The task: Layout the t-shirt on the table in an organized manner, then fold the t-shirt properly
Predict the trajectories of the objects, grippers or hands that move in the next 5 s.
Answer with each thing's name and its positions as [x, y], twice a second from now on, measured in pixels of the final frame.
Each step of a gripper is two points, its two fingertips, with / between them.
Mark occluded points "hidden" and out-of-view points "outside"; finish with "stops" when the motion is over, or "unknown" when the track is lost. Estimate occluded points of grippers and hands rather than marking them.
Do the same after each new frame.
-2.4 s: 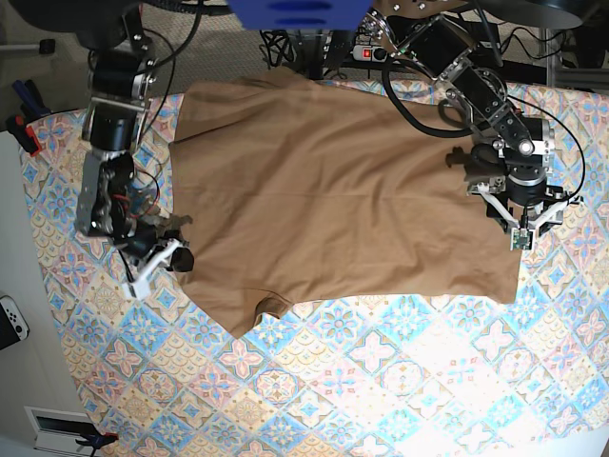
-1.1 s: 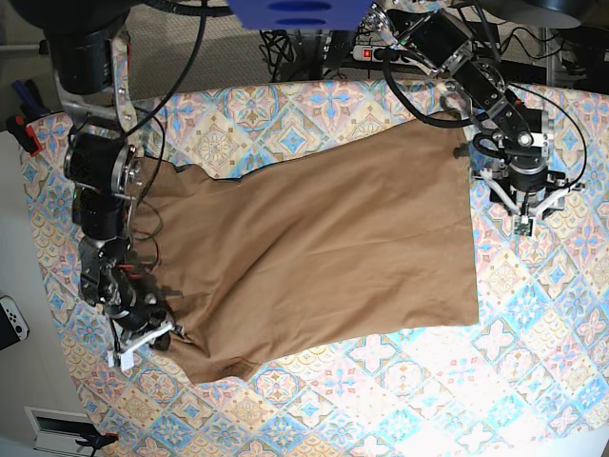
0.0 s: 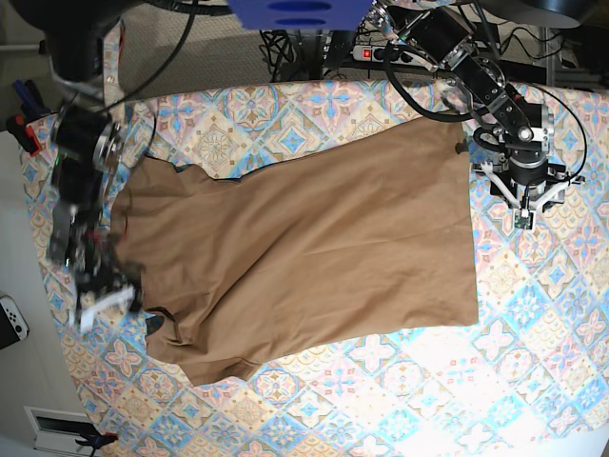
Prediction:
robot's left gripper: [539, 217]/[514, 215] [539, 219]/[513, 216] [539, 219]/[513, 216] [539, 219]/[514, 216] [538, 215]/[513, 213] [537, 212]/[512, 209] [532, 200]/[507, 197] [501, 151]/[466, 149] [484, 143]/[451, 137] [459, 140]/[443, 138] [455, 140]/[454, 139]
robot's right gripper: [139, 302]/[117, 292] [89, 254]/[68, 247] [119, 197]/[99, 189] [134, 187]/[114, 179] [148, 171]/[128, 165] [176, 176]/[155, 172] [164, 168]/[163, 168] [165, 167]/[164, 166] stops

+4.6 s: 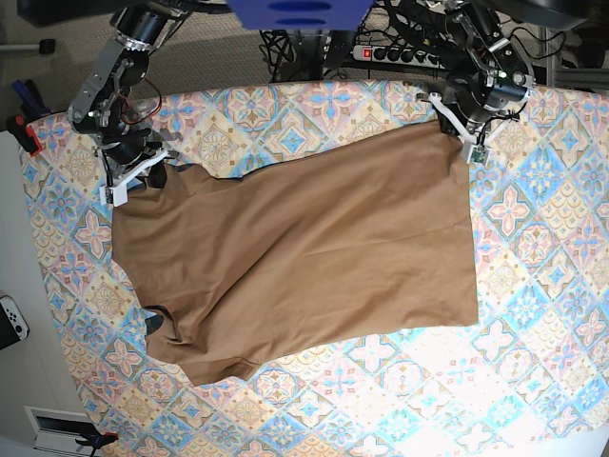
brown t-shirt: [305, 248] [305, 248] [301, 234] [303, 231] [300, 225] [297, 225] [302, 226] [311, 231] [317, 240] [321, 246] [320, 247]
robot's left gripper: [453, 142]/[450, 141] [456, 139]/[454, 139] [478, 128]/[477, 128] [485, 127]/[483, 127] [486, 129]/[485, 128] [504, 144]/[503, 144] [518, 151]/[517, 151] [534, 165]/[533, 164] [542, 173]/[540, 173] [540, 194]/[539, 194] [531, 202]/[530, 202]
robot's right gripper: [165, 163]/[164, 163] [165, 164]/[164, 163] [162, 143]/[161, 143] [162, 143]/[162, 143] [147, 131]/[147, 131] [146, 131]/[145, 130] [144, 135]/[143, 135] [158, 139]/[157, 139] [157, 178]/[156, 178] [169, 182]/[168, 182] [170, 183]/[169, 183]

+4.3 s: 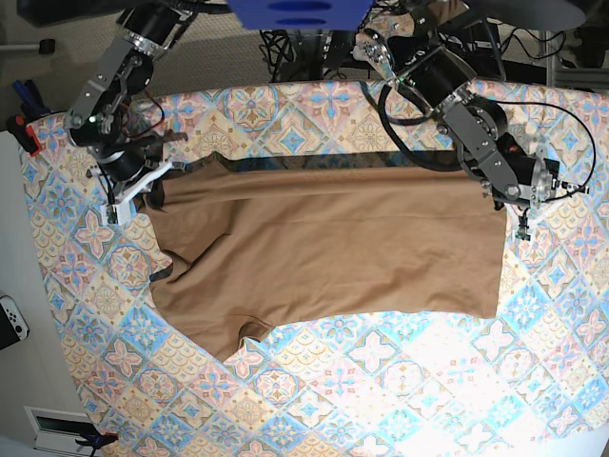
robot's left gripper: [544, 189]/[543, 188] [532, 201]/[531, 201] [525, 208]/[524, 208] [508, 214]/[506, 213] [500, 197]/[499, 197] [507, 199]/[505, 199] [515, 199]/[513, 199] [519, 206]/[518, 206] [519, 207]/[518, 207] [528, 201]/[510, 199] [541, 221]/[515, 222]
robot's right gripper: [156, 188]/[155, 188] [171, 183]/[170, 183] [171, 183]/[170, 183] [170, 183]/[169, 183] [172, 182]/[171, 182] [185, 189]/[184, 189] [182, 241]/[181, 241] [184, 229]/[183, 229] [176, 223]/[175, 223] [183, 228]/[160, 224] [176, 239]/[153, 235]

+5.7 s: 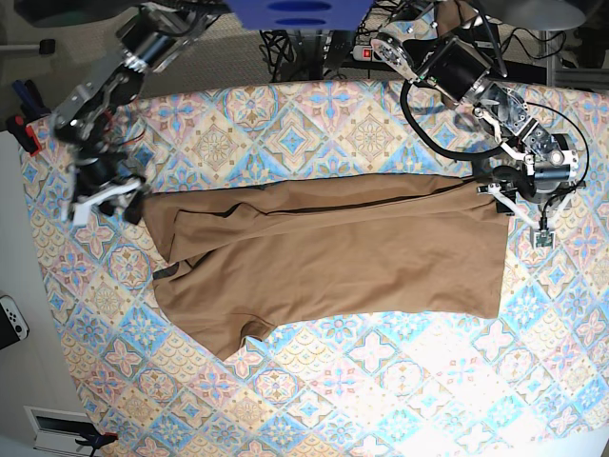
brown t-shirt: [323, 255] [323, 255] [323, 255] [323, 255] [323, 255] [323, 255] [323, 255] [323, 255] [325, 240] [328, 223] [332, 197]
robot's left gripper: [542, 217]/[515, 219] [541, 217]/[515, 219] [543, 216]/[517, 217] [553, 205]/[529, 207] [552, 198]/[507, 199] [536, 211]/[493, 213] [506, 221]/[467, 219] [484, 218]/[481, 218] [495, 196]/[492, 196] [504, 180]/[502, 179] [509, 149]/[507, 149]
robot's right gripper: [140, 209]/[119, 201] [167, 197]/[151, 188] [174, 194]/[160, 183] [177, 204]/[163, 194] [193, 208]/[178, 199] [191, 206]/[176, 198] [197, 204]/[191, 201] [203, 198]/[202, 197] [196, 181]/[195, 181] [181, 151]/[180, 150] [178, 136]/[177, 136]

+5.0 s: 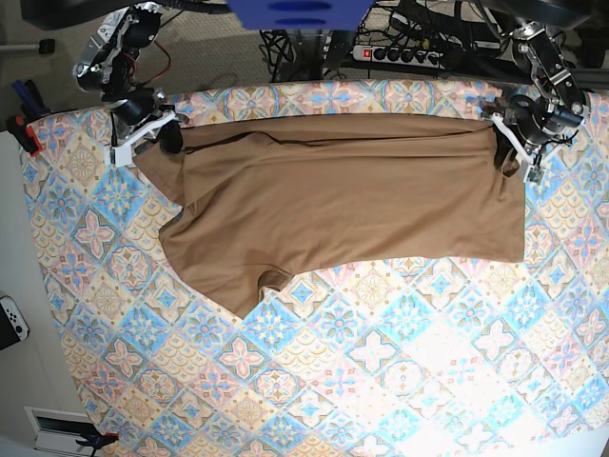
brown t-shirt: [332, 197] [331, 194] [333, 193] [337, 186] stops
robot's left gripper: [509, 149]/[507, 149] [508, 146]/[505, 145] [518, 147]/[500, 143] [528, 135]/[497, 131] [529, 159]/[498, 155] [534, 173]/[503, 169] [534, 221]/[500, 219] [539, 215]/[505, 213] stops
robot's right gripper: [178, 136]/[177, 136] [171, 133]/[169, 132] [178, 136]/[160, 131] [168, 149]/[149, 145] [168, 149]/[149, 144] [146, 146]/[128, 140] [146, 232]/[125, 232] [183, 256]/[164, 260] [203, 256]/[185, 259] [190, 245]/[172, 250] [183, 249]/[182, 250]

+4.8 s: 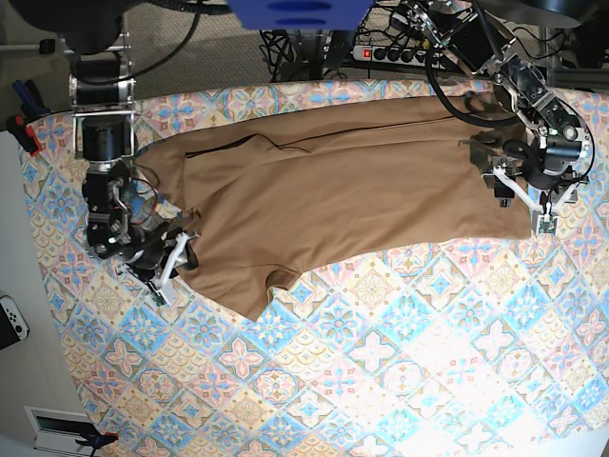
robot's left gripper: [540, 214]/[507, 211] [540, 213]/[507, 211] [540, 213]/[507, 210] [540, 213]/[507, 211] [539, 212]/[506, 210] [539, 212]/[506, 210] [539, 212]/[506, 210] [539, 212]/[506, 209] [541, 214]/[508, 212] [554, 236]/[524, 235] [531, 240]/[504, 236]
robot's right gripper: [188, 246]/[172, 252] [184, 252]/[182, 253] [193, 220]/[191, 221] [204, 204]/[202, 206] [216, 211]/[194, 229] [187, 266]/[165, 277] [196, 246]/[176, 252] [215, 259]/[195, 264] [234, 259]/[215, 265] stops

